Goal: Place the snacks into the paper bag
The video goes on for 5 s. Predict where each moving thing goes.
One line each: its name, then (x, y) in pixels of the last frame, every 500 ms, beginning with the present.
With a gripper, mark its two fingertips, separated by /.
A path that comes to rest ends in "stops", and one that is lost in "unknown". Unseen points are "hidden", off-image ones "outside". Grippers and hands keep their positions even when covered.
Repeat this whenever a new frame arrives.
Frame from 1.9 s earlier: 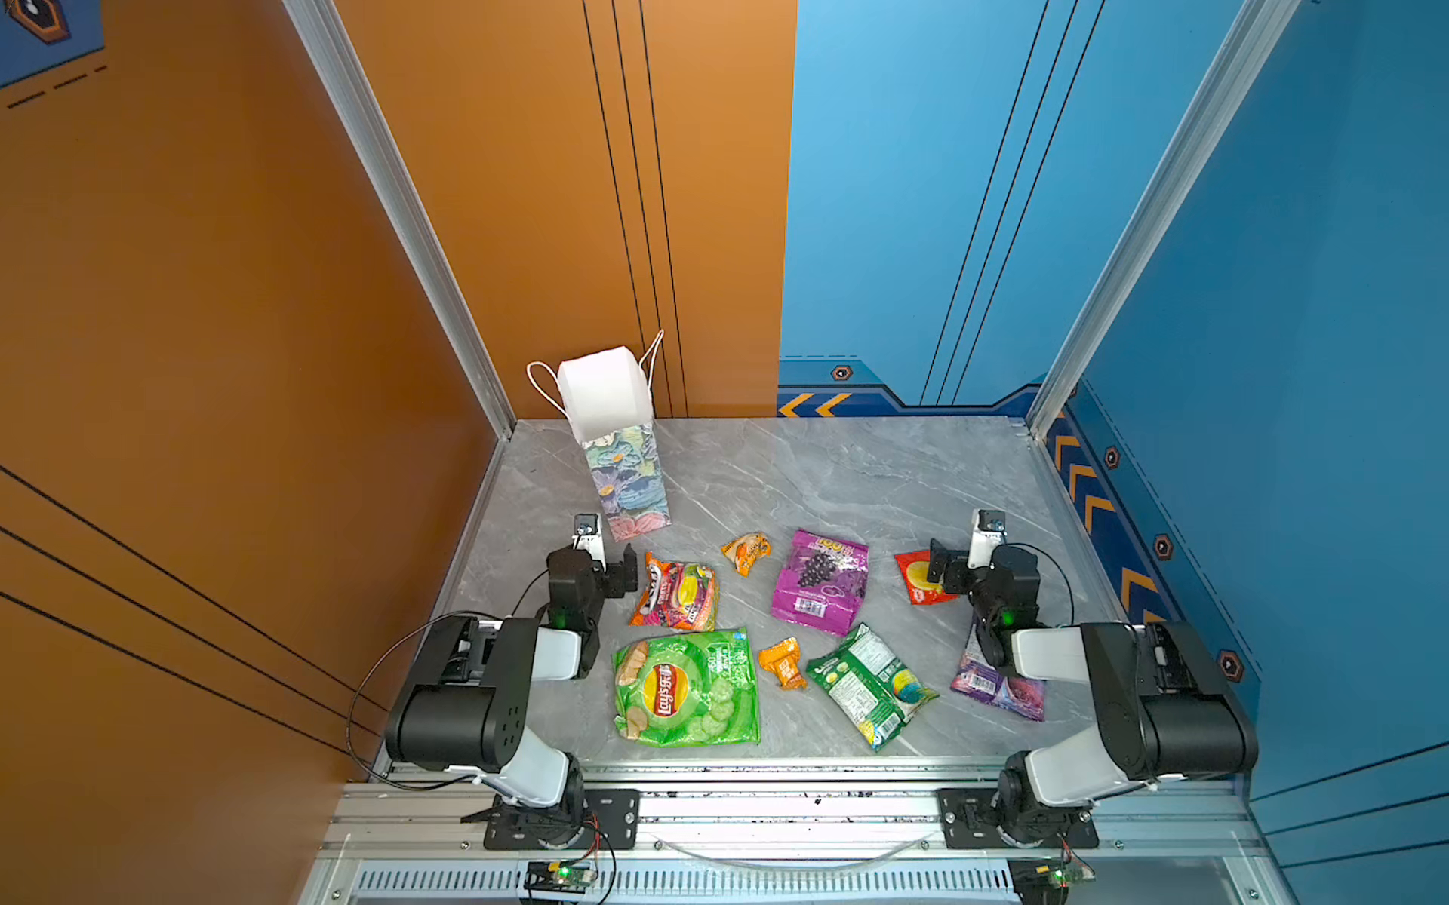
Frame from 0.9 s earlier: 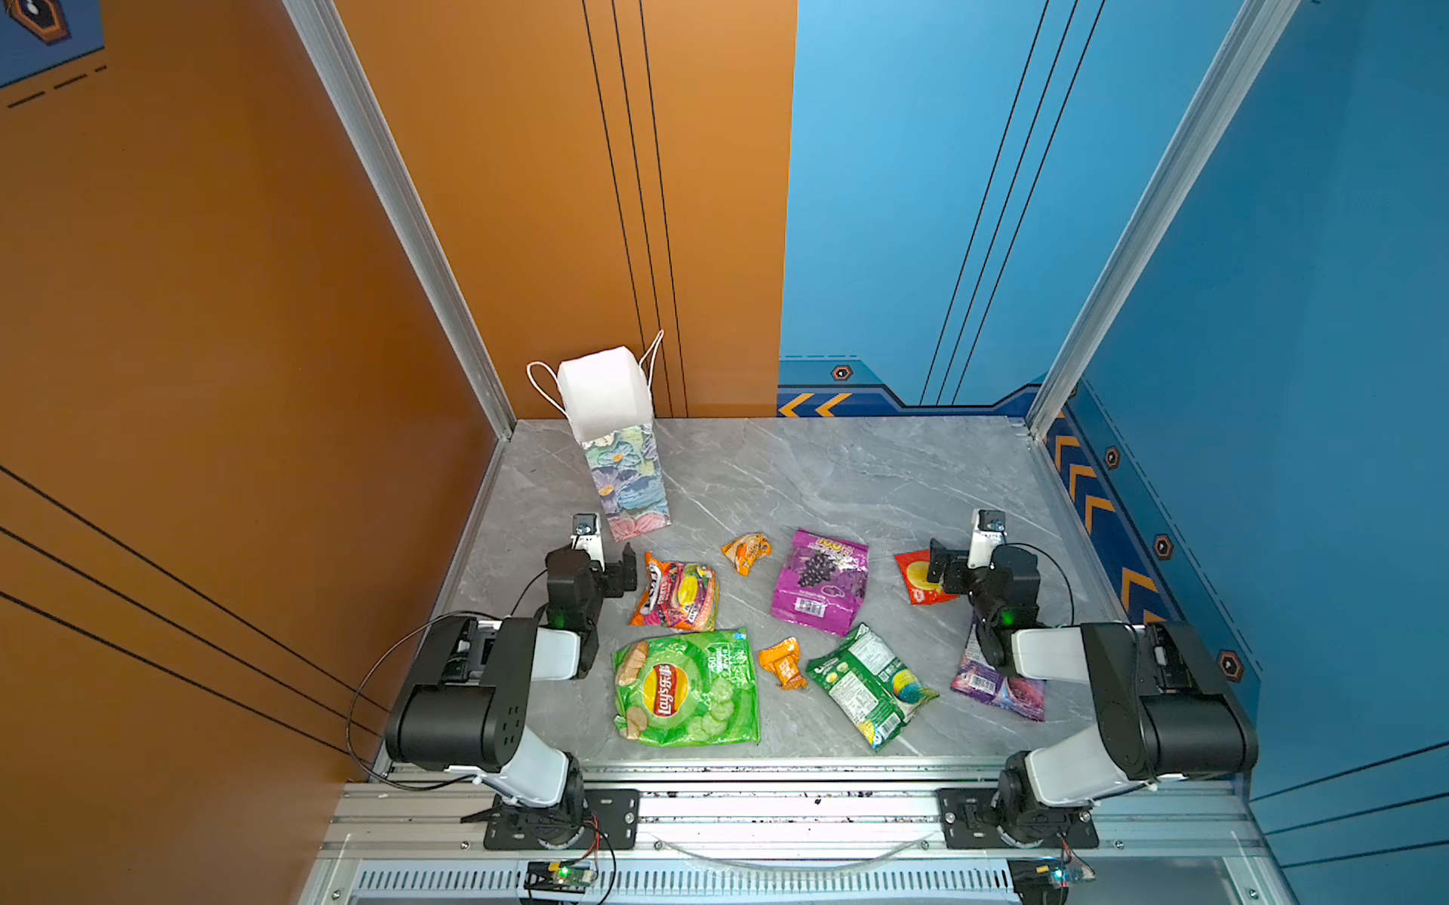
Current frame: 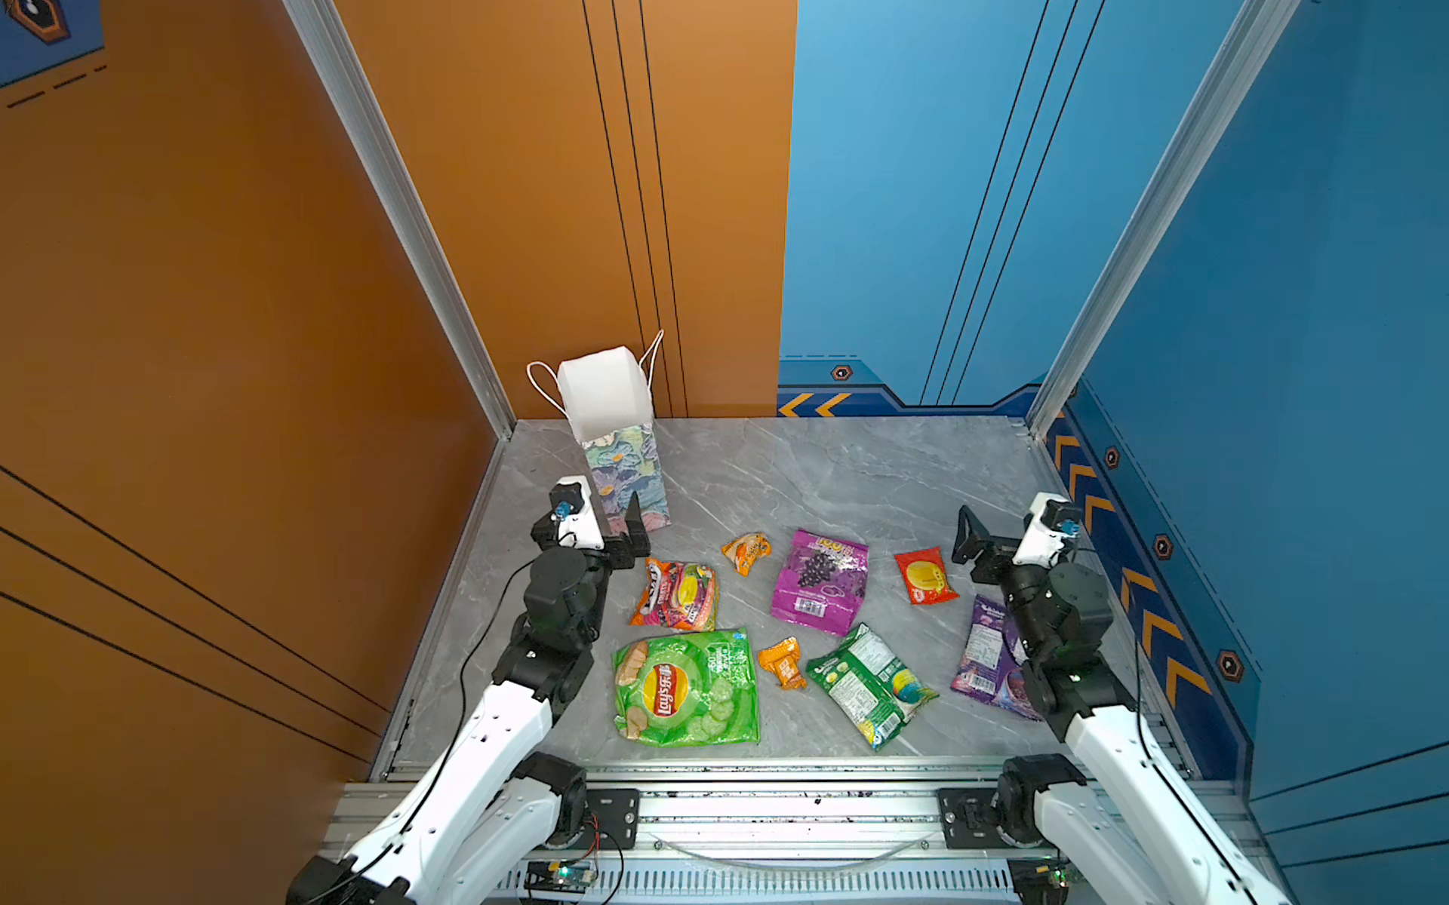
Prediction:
patterned paper bag with white lining: (616, 443) (616, 443) (616, 443) (616, 443) (619, 443) (633, 443) (648, 443) (629, 457) (597, 503) (594, 525) (599, 529)
robot's left gripper: (571, 500)/(635, 495) (528, 505)/(586, 479) (535, 470)/(593, 441) (546, 437)/(587, 413) (562, 433)/(595, 415) (586, 445)/(600, 434) (610, 435)/(611, 435) (621, 442)/(622, 442) (549, 517)/(550, 517) (545, 541)/(546, 541) (551, 543)/(552, 543)
robot's right gripper: (962, 510)/(1023, 518) (1009, 513)/(1059, 540) (973, 525)/(1023, 548) (954, 545)/(1006, 563) (946, 551)/(999, 568) (944, 552)/(997, 568) (940, 555)/(993, 570) (927, 561)/(981, 575) (836, 602)/(889, 606) (740, 658)/(785, 649) (728, 657)/(770, 650)

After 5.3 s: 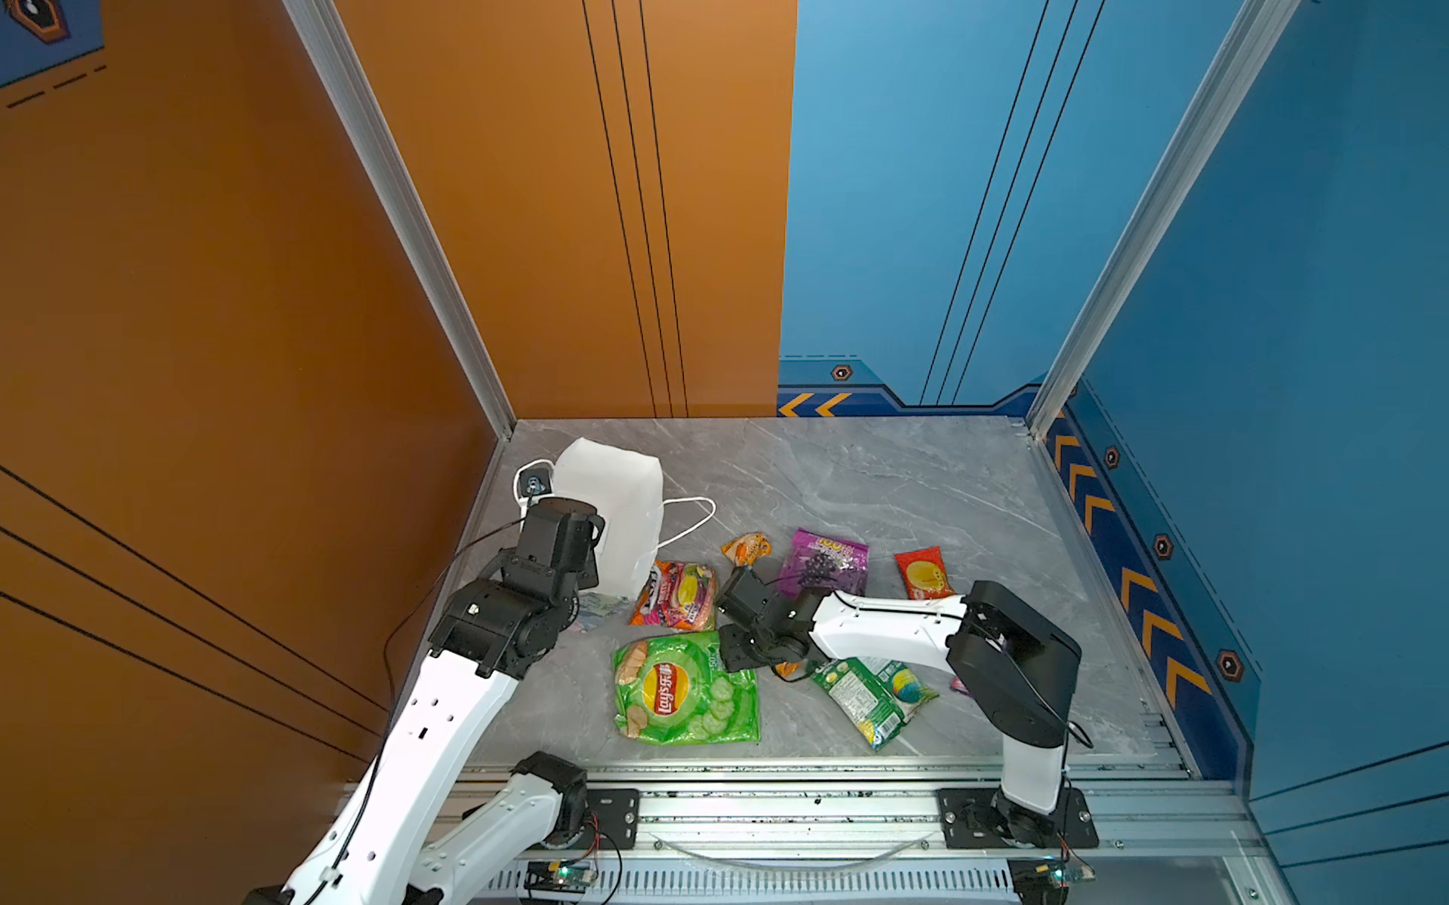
patterned paper bag with white lining: (600, 529) (603, 531) (607, 534) (614, 537) (621, 538) (624, 538) (624, 539) (631, 542) stops
large green Lay's chip bag: (686, 688) (689, 676) (729, 637) (792, 551) (806, 481) (730, 498) (683, 543) (680, 543) (674, 545) (668, 550) (662, 556)
robot's left gripper: (552, 543)/(553, 543) (554, 542)/(554, 542) (559, 542)/(560, 542) (569, 541)/(569, 541) (583, 541)/(583, 541) (587, 542)/(588, 542) (585, 540)/(586, 540) (591, 538)/(592, 538) stops
robot's right gripper: (722, 655)/(752, 649) (732, 643)/(735, 642) (757, 612)/(758, 612) (813, 551)/(814, 551) (828, 452)/(829, 452) (744, 477)/(745, 476) (693, 513)/(695, 513) (725, 509)/(726, 509) (699, 511)/(700, 511) stops

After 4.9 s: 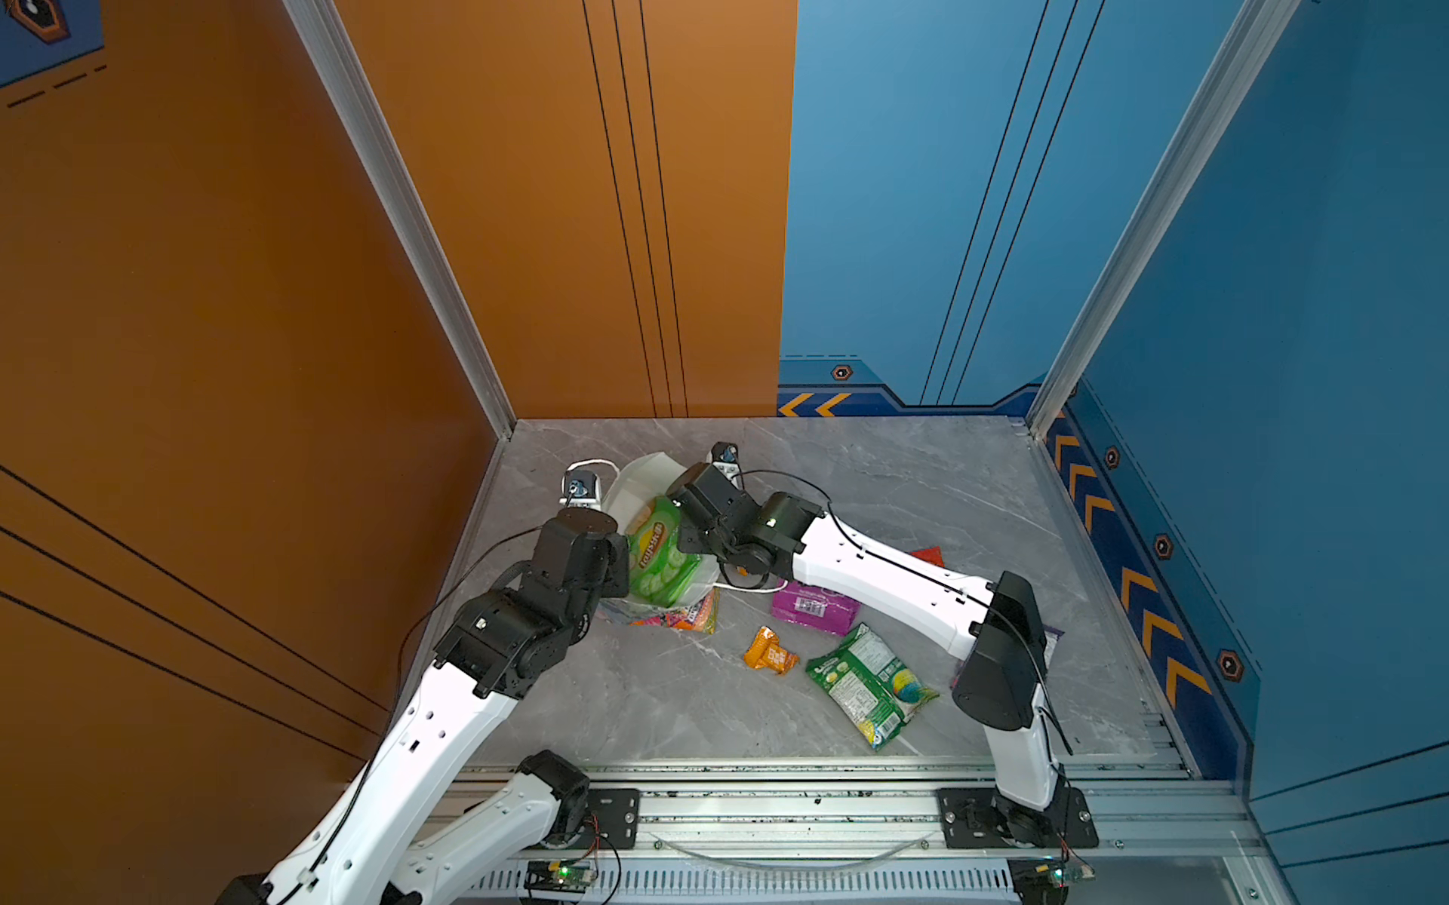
robot's right gripper: (699, 522)/(700, 522) (680, 514)/(705, 513) (784, 498)/(830, 496) (860, 561)/(907, 582) (810, 588)/(859, 609) (751, 610)/(799, 621) (814, 542)/(863, 554) (813, 539)/(857, 538) (807, 562)/(838, 562) (820, 565)/(826, 566) (841, 582)/(841, 582)

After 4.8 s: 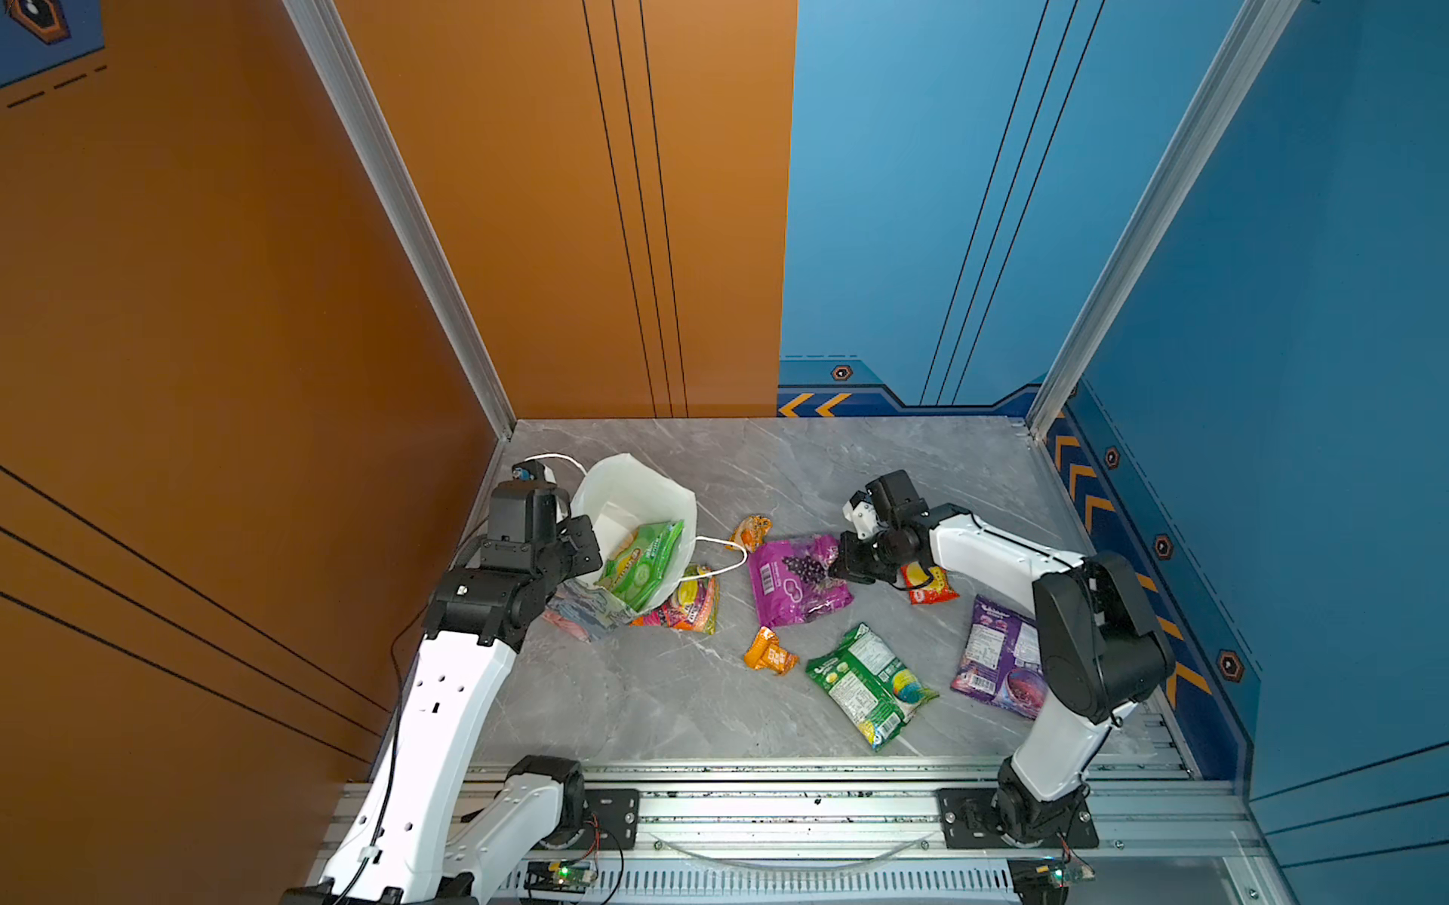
patterned paper bag with white lining: (623, 545) (634, 541) (645, 538) (657, 534) (655, 533) (654, 532) (654, 532) (656, 533) (661, 531) stops
large green Lay's chip bag: (641, 563) (654, 557) (668, 551) (681, 545) (677, 543) (672, 543) (671, 547) (674, 549) (682, 550) (688, 554) (691, 559)
magenta grape snack bag: (799, 579) (819, 554) (838, 529) (858, 505) (818, 475) (785, 447) (743, 470) (702, 506) (688, 518) (684, 524) (684, 532)
robot's left gripper: (578, 536)/(579, 536) (580, 531)/(581, 531) (604, 516)/(605, 515) (622, 515)/(623, 515) (621, 516)/(622, 516) (618, 517)/(619, 517) (618, 517)/(619, 517) (626, 518)/(627, 518) (632, 516)/(633, 515) (640, 517)/(642, 517) (643, 519)/(644, 519)
robot's right gripper: (830, 574)/(831, 574) (843, 571)/(844, 572) (858, 548)/(860, 548) (868, 494)/(869, 494) (818, 459)/(819, 460) (798, 439)/(799, 439) (747, 453)/(748, 454) (703, 496)/(704, 497) (690, 495)/(691, 495) (678, 507)/(679, 507) (675, 511)/(676, 512)

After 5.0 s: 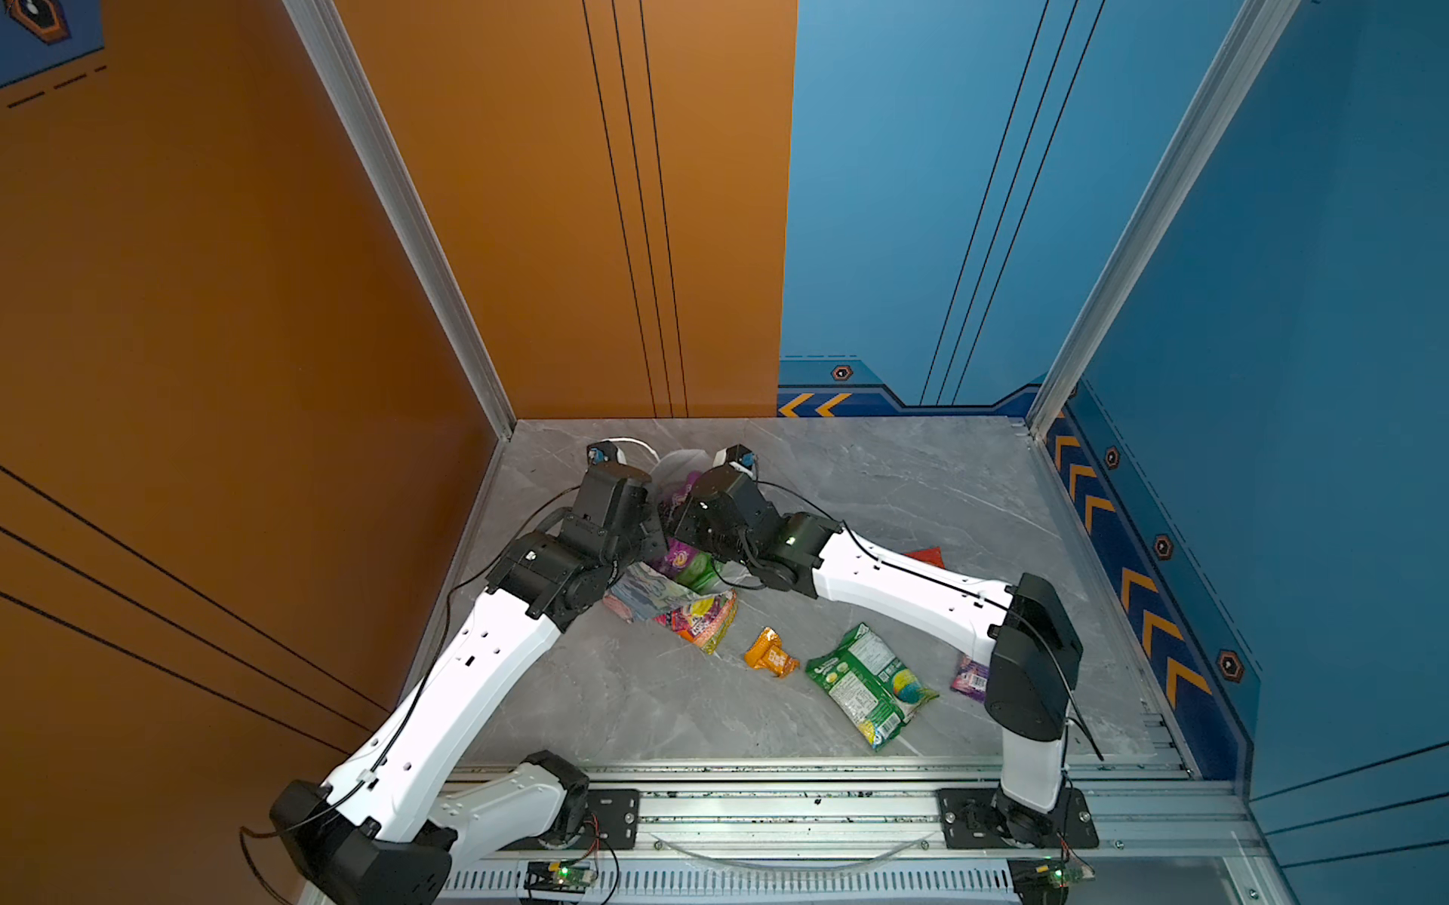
patterned paper bag with white lining: (668, 536) (667, 538) (662, 538) (653, 532) (643, 529) (633, 529) (628, 529) (624, 529) stops
large green Lay's chip bag: (691, 559) (691, 561) (691, 559) (689, 546) (680, 532) (670, 524) (664, 520) (660, 519) stops
magenta grape snack bag: (684, 532) (679, 538) (675, 537) (665, 526) (651, 521) (639, 519) (632, 518) (628, 518) (622, 518) stops
purple and white snack bag: (1003, 658) (1003, 658) (1003, 658) (1003, 658) (1003, 658) (1003, 658) (1001, 657) (972, 640) (946, 630) stops
robot's left gripper: (643, 519)/(644, 519) (643, 520)/(644, 520) (643, 523)/(643, 522) (621, 515)/(621, 515) (603, 516)/(604, 516) (591, 526)/(592, 526) (585, 528)/(586, 528) stops
robot's right gripper: (675, 511)/(676, 512) (674, 514)/(675, 515) (666, 503)/(682, 513) (691, 451)/(715, 463) (805, 517)/(839, 525) (911, 589)/(966, 621) (967, 634)/(1011, 685) (921, 609)/(961, 654) (878, 573)/(925, 606) (965, 592)/(1011, 636) (962, 630)/(991, 664)

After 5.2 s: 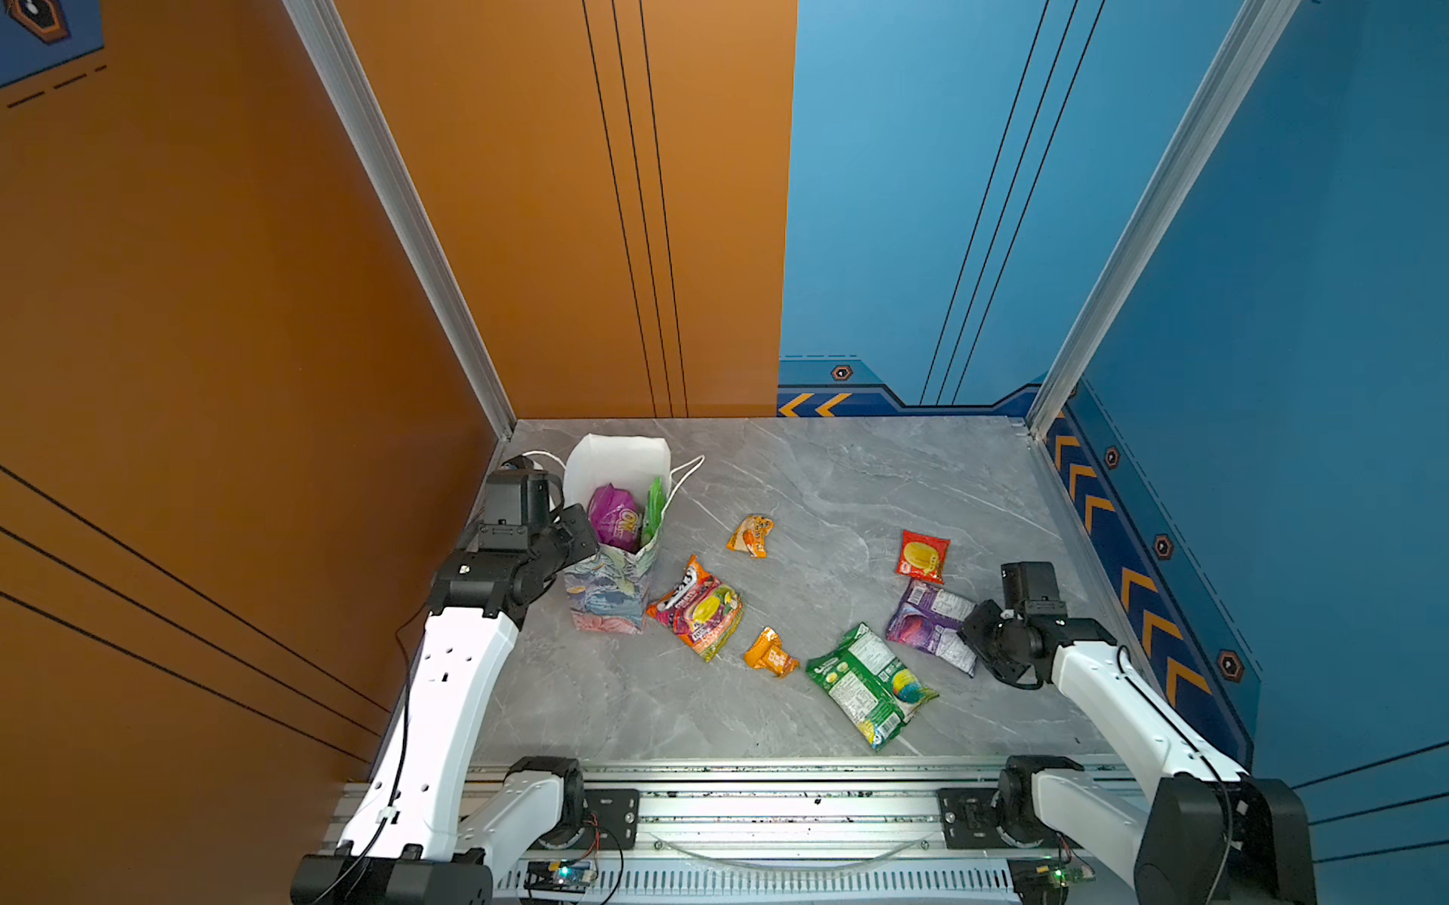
patterned paper bag with white lining: (614, 529) (614, 530) (621, 532) (634, 536) (642, 538) (648, 542) stops
large green Lay's chip bag: (650, 514) (650, 514) (657, 519) (668, 528) (676, 535) (683, 545) (683, 552) (682, 561) (686, 568) stops
magenta grape snack bag: (614, 518) (614, 518) (621, 518) (635, 523) (644, 527) (653, 533) (653, 538) (650, 544) stops
purple and white snack bag: (935, 627) (922, 616) (930, 597) (913, 561) (855, 489) (793, 443) (719, 467) (686, 515) (683, 523) (661, 522) (652, 518)
robot's left gripper: (577, 530)/(578, 529) (578, 530)/(579, 529) (585, 532)/(586, 531) (592, 530)/(592, 530) (595, 529)/(596, 528) (598, 529)/(599, 528) (601, 529)/(602, 529) (606, 530)/(607, 529) stops
robot's right gripper: (960, 632)/(976, 650) (951, 631)/(952, 632) (951, 589)/(952, 590) (933, 561)/(933, 561) (875, 487)/(876, 488) (814, 435)/(815, 435) (732, 469)/(734, 469) (705, 515)/(706, 515) (710, 506)/(712, 506) (668, 517)/(670, 518) (638, 518)/(640, 518)

